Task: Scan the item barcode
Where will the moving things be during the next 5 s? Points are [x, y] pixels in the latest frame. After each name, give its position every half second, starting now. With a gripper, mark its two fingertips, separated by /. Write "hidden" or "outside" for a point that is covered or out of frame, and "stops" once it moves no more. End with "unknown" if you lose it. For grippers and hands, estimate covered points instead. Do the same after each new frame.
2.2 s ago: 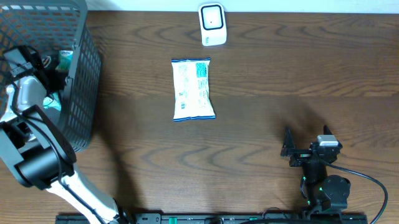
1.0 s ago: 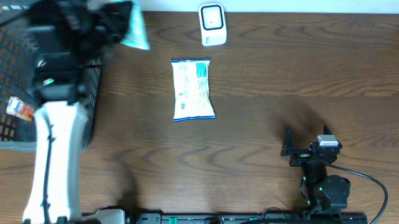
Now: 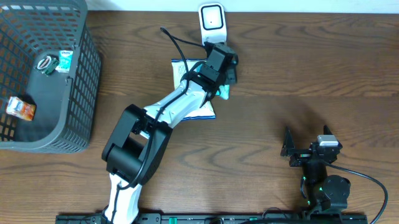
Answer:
small orange packet: [21, 109] [21, 109] [21, 109] hidden hidden hidden hidden [25, 110] [35, 110] [43, 98] [69, 48]
robot's left gripper: [219, 68]/[234, 66] [205, 42]/[229, 41] [63, 7]/outside [3, 64]/[30, 45] [5, 95]/[35, 87] [6, 101]/[34, 96] [8, 103]/[34, 97] [11, 106]/[33, 100] [23, 108]/[33, 105] [28, 94]/[30, 94] [17, 37]/[19, 37]

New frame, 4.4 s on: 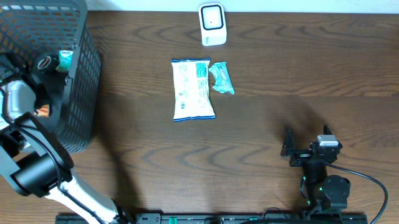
small orange packet: [38, 108] [64, 58] [99, 24] [171, 55] [243, 86] stops
robot's left gripper: [29, 103]/[31, 103] [20, 46]/[21, 46] [98, 15]/[99, 14] [220, 53]/[222, 53] [240, 75]/[246, 78] [227, 40]/[250, 54] [34, 2]/outside [1, 51]/[34, 39] [51, 59]/[77, 59] [58, 61]/[79, 61] [70, 61]/[78, 61]

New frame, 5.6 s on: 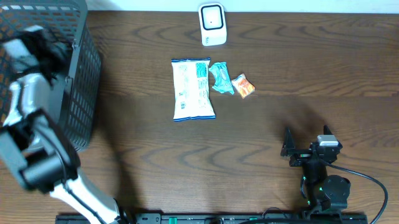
small teal tissue pack: [60, 50] [27, 11] [81, 35] [134, 58] [162, 73] stops
robot's left gripper: [50, 51]/[52, 50] [21, 6]/[22, 6] [132, 6]/[133, 6] [149, 46]/[150, 46] [155, 68]/[157, 67] [146, 48]/[169, 47] [3, 10]/outside outside/[17, 20] [9, 61]/[28, 33] [32, 75]/[49, 51] [36, 75]/[54, 53]

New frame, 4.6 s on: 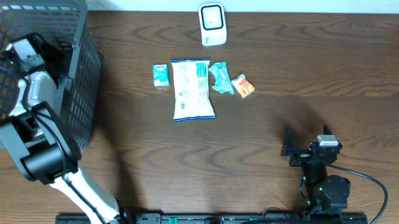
dark green packet with round label: hidden hidden hidden hidden hidden [207, 30] [233, 49] [256, 73] [261, 85] stops
robot's left gripper: [34, 77]/[51, 54] [38, 77]/[56, 56] [44, 76]/[54, 64] [37, 71]/[47, 59] [1, 30]/[14, 14] [148, 10]/[165, 7] [230, 55]/[245, 58] [252, 70]/[268, 75] [243, 68]/[267, 74] [139, 43]/[170, 43] [48, 57]/[85, 43]

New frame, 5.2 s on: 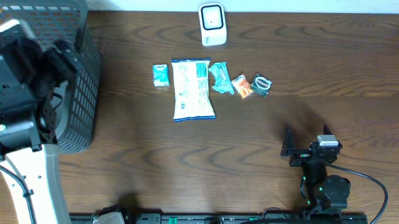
robot's left gripper: [32, 62]/[68, 44] outside/[19, 62] [4, 102]/[23, 67] stops
robot's right gripper: [287, 128]/[321, 126] [287, 128]/[321, 126] [287, 128]/[321, 126] [287, 127]/[321, 125] [297, 134]/[341, 121] [276, 73]/[311, 59] [240, 70]/[254, 65] [242, 53]/[247, 54] [247, 74]/[247, 74] [248, 83]/[248, 83] [260, 90]/[260, 90]

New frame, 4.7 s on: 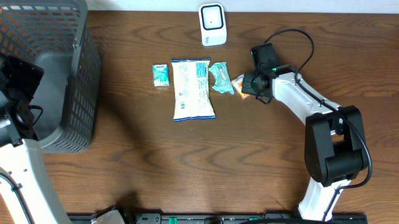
small orange packet: [243, 86] [243, 86] [243, 86] [243, 86] [243, 86] [239, 82] [235, 78] [234, 75] [233, 70] [226, 70] [219, 70]
robot's right gripper: [251, 87]/[251, 87] [250, 83]/[259, 84] [243, 76]/[257, 77] [234, 77]/[260, 71] [238, 85]/[254, 80] [241, 90]/[246, 88] [231, 86]/[231, 86] [235, 78]/[235, 78] [239, 67]/[239, 67] [227, 72]/[227, 72] [221, 74]/[221, 74]

